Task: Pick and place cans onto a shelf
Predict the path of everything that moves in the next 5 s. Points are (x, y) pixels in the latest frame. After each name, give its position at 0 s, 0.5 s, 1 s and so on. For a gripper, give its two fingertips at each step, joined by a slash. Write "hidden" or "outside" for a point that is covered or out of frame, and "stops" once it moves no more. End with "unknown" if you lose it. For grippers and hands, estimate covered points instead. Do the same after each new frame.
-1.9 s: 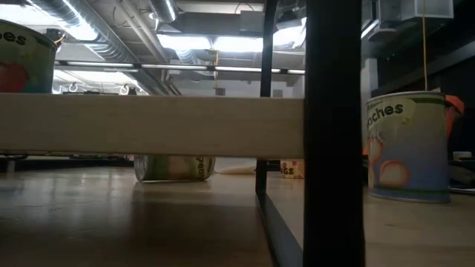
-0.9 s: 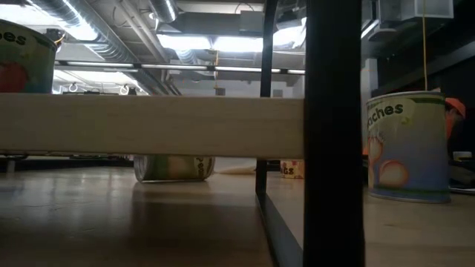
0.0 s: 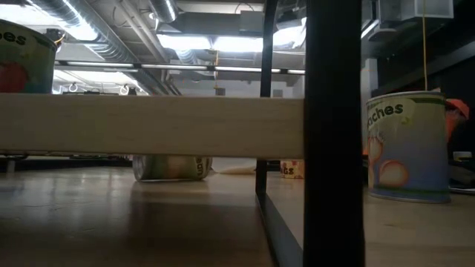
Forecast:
green pears can: (172, 153) (178, 153) (176, 153) (173, 153) (173, 153) (177, 153) (176, 153) (172, 153) (167, 153) (155, 152) (143, 151)
robot's left gripper: outside outside outside (180, 41)/(176, 39) (215, 84)/(214, 81) (219, 97)/(219, 95) (245, 92)/(242, 87) (228, 116)/(223, 110) (214, 143)/(209, 138) (195, 155)/(190, 149) (184, 153)/(181, 148)
robot's right gripper: outside outside outside outside outside outside outside outside/(358, 5) stops

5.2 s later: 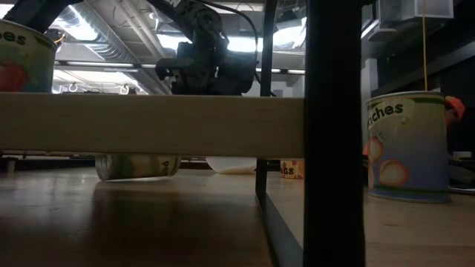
green pears can: (138, 151) (137, 149) hidden (266, 117) (295, 107) hidden (320, 141) (319, 143) (320, 149) stops
robot's left gripper: (181, 152)/(179, 150) (178, 150)/(178, 150) (213, 125)/(213, 125) (261, 101)/(261, 101) (303, 81)/(303, 81) (333, 79)/(333, 79) (340, 100)/(340, 100) (334, 111)/(334, 111) (333, 111)/(335, 112) (340, 93)/(344, 94) (339, 55)/(340, 54)
robot's right gripper: outside/(358, 5) outside/(358, 5) outside/(358, 5) outside/(358, 5) (388, 1)/(378, 7) (383, 49)/(373, 52) (377, 59)/(368, 62) stops

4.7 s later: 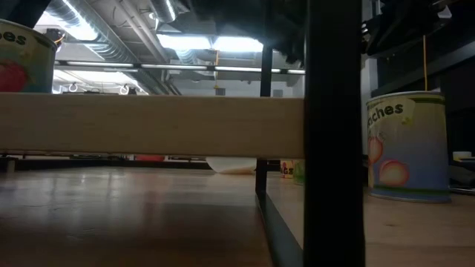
green pears can: (320, 150) (320, 150) (320, 150) (320, 150) (320, 150) (322, 150) (326, 149) hidden (262, 58) (186, 46) (135, 62)
robot's left gripper: (349, 71)/(353, 71) (309, 67)/(306, 66) (288, 80)/(280, 81) (299, 89)/(288, 92) (301, 112)/(290, 116) (304, 125)/(294, 129) (299, 127)/(299, 127) (301, 98)/(301, 98) (254, 27)/(254, 27) (180, 3)/(180, 3) (120, 28)/(120, 28)

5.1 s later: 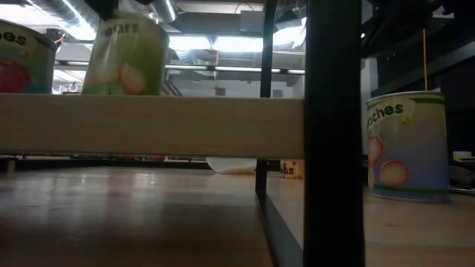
green pears can: (125, 65) (109, 50) (96, 56) (95, 61) (96, 64) (98, 68) stops
robot's left gripper: (112, 22)/(112, 22) outside (74, 12)/(74, 12) (64, 31)/(63, 30) (76, 34)/(62, 30) (83, 24)/(67, 19) (131, 1)/outside (198, 31)/(194, 31) (204, 42)/(202, 41) stops
robot's right gripper: (369, 57)/(361, 62) (367, 56)/(359, 60) (367, 56)/(359, 60) (367, 56)/(359, 60) (367, 56)/(359, 60) (367, 56)/(359, 60) (362, 51)/(354, 56) (309, 67)/(311, 70) (302, 126)/(305, 128) (302, 157)/(306, 159) (301, 169)/(304, 170)

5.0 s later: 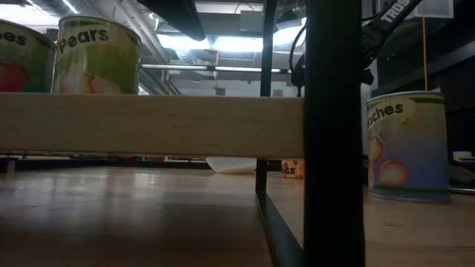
short orange and pink can: (298, 165) (300, 163) hidden (246, 74) (243, 62) (239, 49) (238, 37) (239, 35) (239, 33) (239, 30) (239, 27)
robot's left gripper: (204, 42)/(201, 41) (204, 42)/(201, 41) (217, 31)/(214, 29) (235, 28)/(233, 26) (246, 17)/(243, 14) (242, 15)/(238, 9) (242, 16)/(238, 10) (242, 20)/(239, 13) (238, 21)/(233, 13) (235, 14)/(232, 11) (233, 14)/(233, 14)
robot's right gripper: (301, 169)/(304, 170) (301, 170)/(302, 171) (270, 133)/(271, 134) (248, 86)/(248, 87) (244, 70)/(244, 72) (238, 61)/(238, 62) (237, 53)/(237, 55) (238, 50)/(237, 52) (239, 50)/(239, 52) (241, 40)/(241, 42) (239, 40)/(239, 43)

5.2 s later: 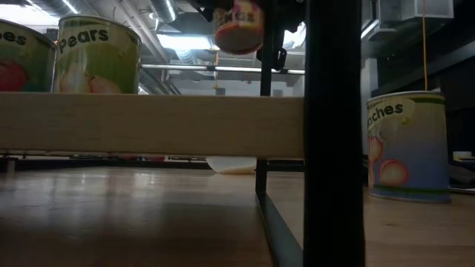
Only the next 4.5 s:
short orange and pink can: (239, 25) (220, 16) (200, 6) (159, 1) (85, 4) (26, 16) (14, 54) (9, 63) stops
robot's left gripper: (232, 16)/(232, 15) (232, 16)/(232, 16) outside outside outside outside outside outside outside outside
robot's right gripper: (239, 37)/(238, 44) (243, 30)/(243, 39) outside/(292, 3) outside outside outside outside outside outside outside

